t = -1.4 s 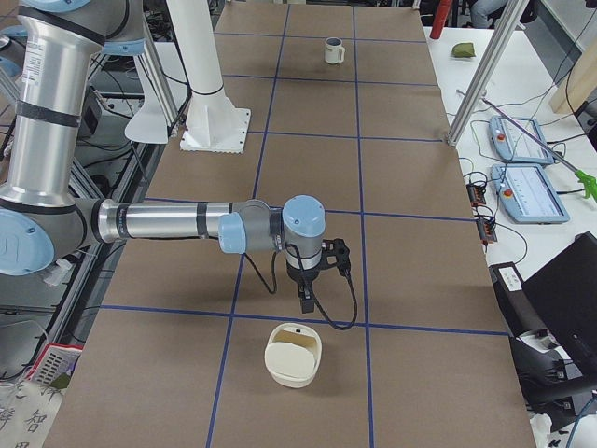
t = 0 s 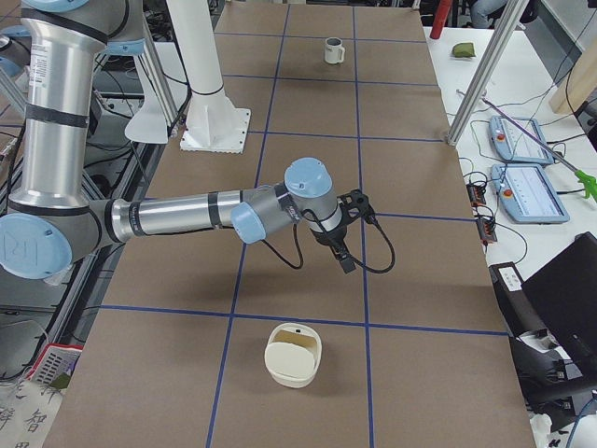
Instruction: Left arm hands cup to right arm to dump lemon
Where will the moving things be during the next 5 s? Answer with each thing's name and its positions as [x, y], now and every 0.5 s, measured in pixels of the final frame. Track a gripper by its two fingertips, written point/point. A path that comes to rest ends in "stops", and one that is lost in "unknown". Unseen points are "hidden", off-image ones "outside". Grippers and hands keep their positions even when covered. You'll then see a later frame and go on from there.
white mug: [334, 50] [334, 50] [334, 50] [334, 50] [334, 50] [334, 50] [335, 48] [346, 39] [366, 32] [377, 33] [376, 45]
robot's left gripper: outside outside [349, 3]/[346, 10] [342, 27]/[342, 34] [340, 35]/[338, 42] [336, 44]/[335, 47] [334, 44]/[334, 44] [346, 31]/[346, 31] [364, 26]/[364, 27] [376, 23]/[377, 23] [377, 40]/[378, 40]
robot's right gripper: [334, 243]/[349, 270] [344, 232]/[359, 258] [351, 208]/[365, 233] [356, 202]/[369, 226] [357, 201]/[369, 225] [357, 201]/[369, 225] [360, 195]/[373, 218] [374, 163]/[392, 182] [378, 136]/[398, 149] [368, 98]/[387, 105] [359, 82]/[374, 87]

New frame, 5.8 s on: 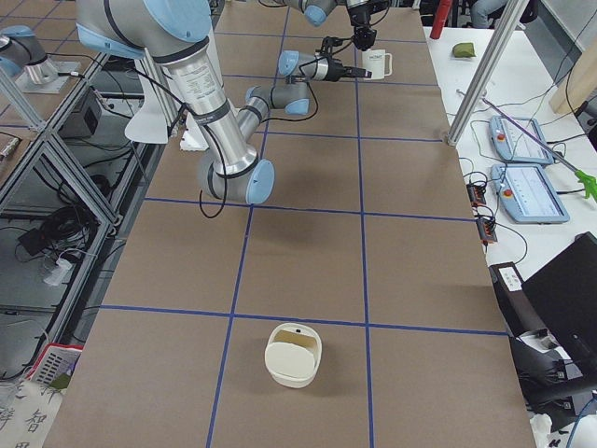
white mug: [375, 64] [371, 66] [367, 67] [364, 68] [361, 69] [358, 71] [356, 73] [359, 79] [371, 90] [379, 102] [372, 122]
robot's left gripper: [368, 61]/[369, 61] [362, 64]/[363, 64] [356, 65]/[357, 65] [355, 65]/[356, 65] [352, 66]/[352, 66] [350, 66]/[351, 66] [348, 66]/[349, 66] [347, 59]/[356, 58] [360, 35]/[369, 34] [367, 20]/[370, 22] [364, 7]/[362, 12]
robot's right gripper: [357, 75]/[371, 76] [357, 76]/[371, 75] [356, 76]/[370, 76] [355, 77]/[369, 76] [354, 77]/[368, 76] [354, 76]/[368, 76] [354, 78]/[366, 78] [351, 82]/[362, 84] [356, 88]/[367, 92] [379, 107]/[391, 115] [388, 125]/[399, 138]

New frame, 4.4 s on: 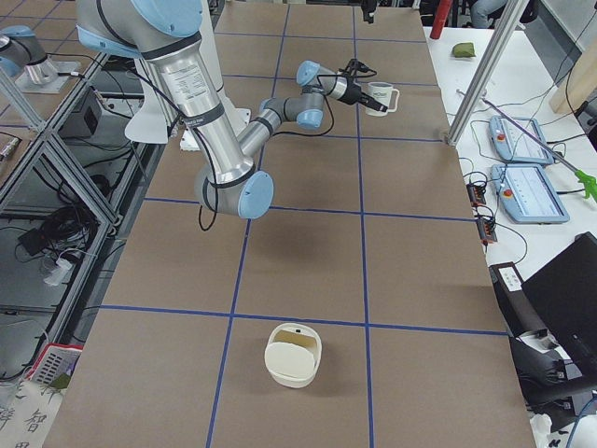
white mug: [380, 99] [373, 119] [367, 139] [359, 161] [341, 194] [320, 233] [304, 268] [299, 280] [296, 287] [294, 291] [292, 295]
robot's left gripper: [366, 22]/[371, 24] [365, 9]/[363, 14] outside/[356, 3] outside stops
robot's right gripper: [375, 104]/[386, 110] [389, 123]/[400, 135] [376, 139]/[385, 156] [349, 156]/[356, 177] [328, 186]/[333, 211] [311, 230]/[314, 259] [298, 257]/[297, 287] [300, 263]/[295, 291] [301, 264]/[294, 290] [300, 268]/[291, 290] [302, 277]/[291, 294]

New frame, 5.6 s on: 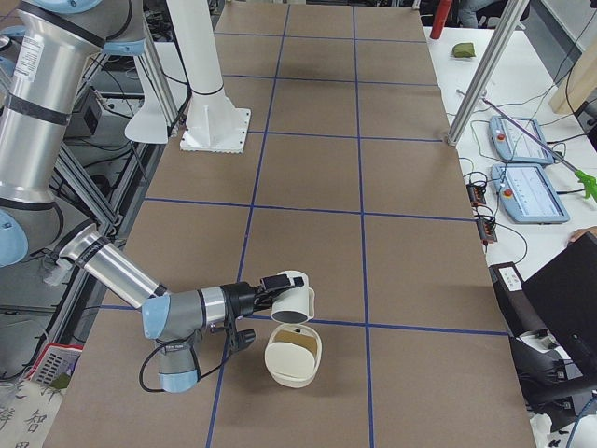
white mug: [293, 298] [300, 295] [307, 293] [304, 291] [301, 292] [300, 296] [297, 297] [293, 291] stops
robot's right gripper: [304, 282]/[293, 295] [309, 289]/[298, 297] [320, 282]/[309, 285] [315, 280]/[306, 277] [313, 290]/[305, 281] [310, 295]/[303, 281] [308, 293]/[302, 279] [304, 278]/[298, 276] [294, 263]/[292, 279] [288, 263]/[291, 292] [294, 270]/[302, 302]

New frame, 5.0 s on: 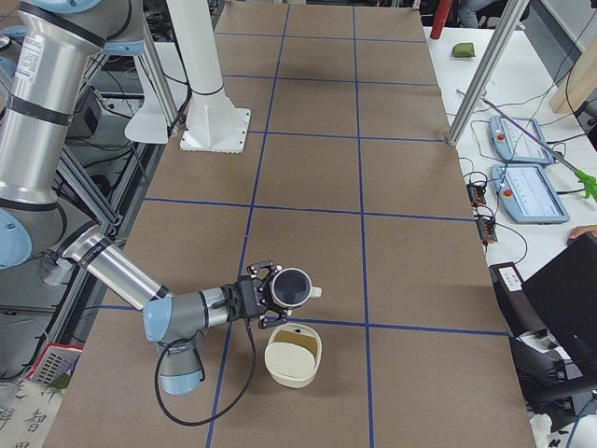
white mug: [291, 287] [331, 246] [366, 208] [384, 179] [403, 151] [396, 129] [390, 111] [384, 102] [377, 96] [375, 94] [372, 91]
robot's left gripper: outside outside outside outside outside [377, 14]/[380, 15] [375, 29]/[382, 28] [372, 52]/[381, 52] [372, 67]/[380, 67] [372, 71]/[376, 71] [367, 76]/[371, 77]
robot's right gripper: [294, 271]/[301, 303] [324, 240]/[337, 267] [368, 206]/[385, 230] [391, 177]/[411, 196] [392, 154]/[411, 168] [389, 132]/[403, 143] [386, 115]/[397, 122] [381, 107]/[390, 111] [371, 99]/[380, 103] stops

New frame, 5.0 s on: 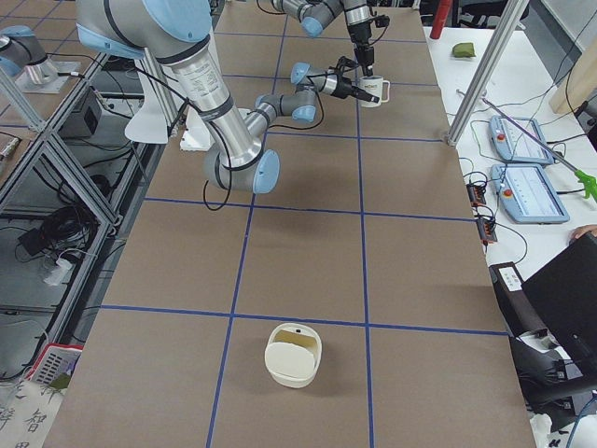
white mug: [372, 91] [372, 91] [372, 91] [372, 91] [372, 91] [373, 90] [375, 90] hidden hidden hidden [345, 58]
robot's left gripper: [367, 76]/[371, 77] [365, 79]/[368, 79] [365, 80]/[366, 80] [365, 81]/[365, 81] [365, 81]/[366, 81] [365, 81]/[366, 81] [370, 78]/[371, 78] [376, 75]/[377, 75] [374, 69]/[374, 69] [361, 59]/[361, 59] [345, 46]/[345, 46]
robot's right gripper: [370, 97]/[378, 101] [370, 96]/[378, 100] [369, 96]/[378, 100] [368, 95]/[378, 100] [365, 95]/[374, 99] [354, 97]/[363, 101] [343, 88]/[352, 94] [363, 93]/[374, 101] [389, 109]/[400, 122] [402, 127]/[410, 146] [411, 161]/[425, 182]

